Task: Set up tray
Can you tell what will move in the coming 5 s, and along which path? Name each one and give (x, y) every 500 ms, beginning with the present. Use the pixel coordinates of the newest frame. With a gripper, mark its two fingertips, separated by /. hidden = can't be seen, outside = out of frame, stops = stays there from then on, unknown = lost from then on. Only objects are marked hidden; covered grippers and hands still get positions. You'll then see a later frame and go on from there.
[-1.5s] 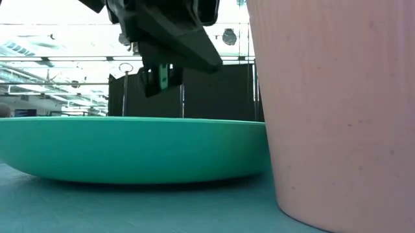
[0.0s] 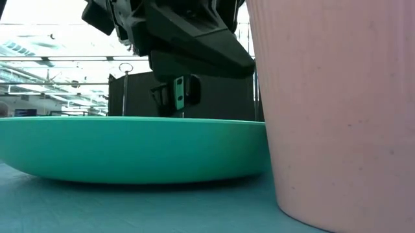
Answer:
pink ribbed cup: (340, 110) (343, 110) (347, 110) (351, 110) stops
robot's left gripper: (246, 69)/(246, 69) (251, 44)/(251, 44) (254, 32)/(254, 32) (256, 27)/(256, 27) (228, 47)/(228, 47) (152, 129)/(152, 129) (132, 136)/(132, 136) (120, 116)/(120, 115) (130, 153)/(130, 152) (102, 173)/(102, 172) (119, 159)/(119, 158)

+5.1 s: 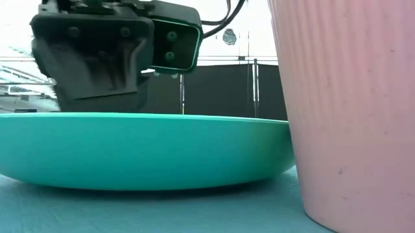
robot's left gripper: (136, 161)/(136, 161) (148, 79)/(148, 79) (137, 34)/(137, 33) (135, 38)/(135, 36) (130, 45)/(131, 43) (129, 44)/(129, 43) (143, 52)/(143, 51) (114, 76)/(115, 74) (107, 83)/(109, 81) (28, 93)/(30, 92) outside
robot's right gripper: (295, 2)/(295, 2) (282, 21)/(282, 21) outside outside (351, 7)/(351, 7) (351, 35)/(351, 35) (377, 33)/(377, 33) (369, 21)/(369, 21) stops

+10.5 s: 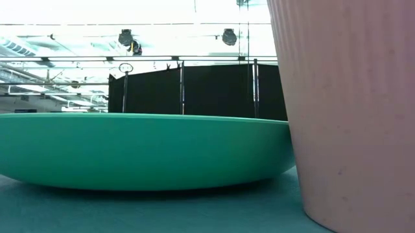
multicoloured fork: hidden (12, 64) (41, 78) (90, 89) (127, 93) (159, 98) (167, 105) (169, 119) hidden hidden hidden
robot's left gripper: outside outside (49, 81)/(49, 81) (112, 88)/(112, 88) (139, 95)/(139, 95) (159, 100)/(159, 100) (169, 105)/(169, 105) (173, 123)/(173, 123) (175, 133)/(175, 133) (180, 133)/(180, 133) (179, 133)/(179, 133)

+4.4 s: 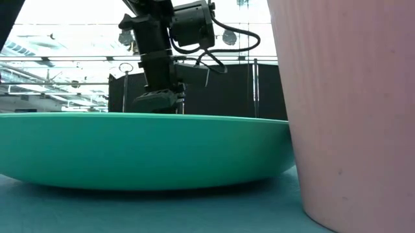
robot's left gripper: (178, 133)/(178, 133) (180, 133)/(180, 133) (175, 145)/(175, 145) (177, 141)/(177, 141) (172, 136)/(172, 136) (175, 137)/(175, 137) (179, 139)/(179, 139) (179, 142)/(179, 142) (182, 141)/(182, 142) (181, 143)/(181, 144) (181, 142)/(181, 145)

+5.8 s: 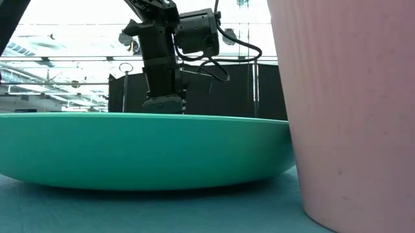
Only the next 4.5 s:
robot's left gripper: (178, 138)/(177, 144) (177, 141)/(175, 146) (178, 145)/(177, 148) (175, 144)/(174, 148) (165, 144)/(163, 149) (163, 138)/(161, 142) (215, 92)/(214, 94) (233, 69)/(232, 69) (249, 41)/(249, 34) (249, 4)/outside
robot's right gripper: (368, 24)/(368, 24) (368, 24)/(368, 24) (368, 24)/(368, 24) (368, 24)/(368, 24) (368, 24)/(368, 24) (368, 24)/(368, 24) (368, 24)/(368, 24) (368, 24)/(368, 24) (368, 24)/(368, 24) outside

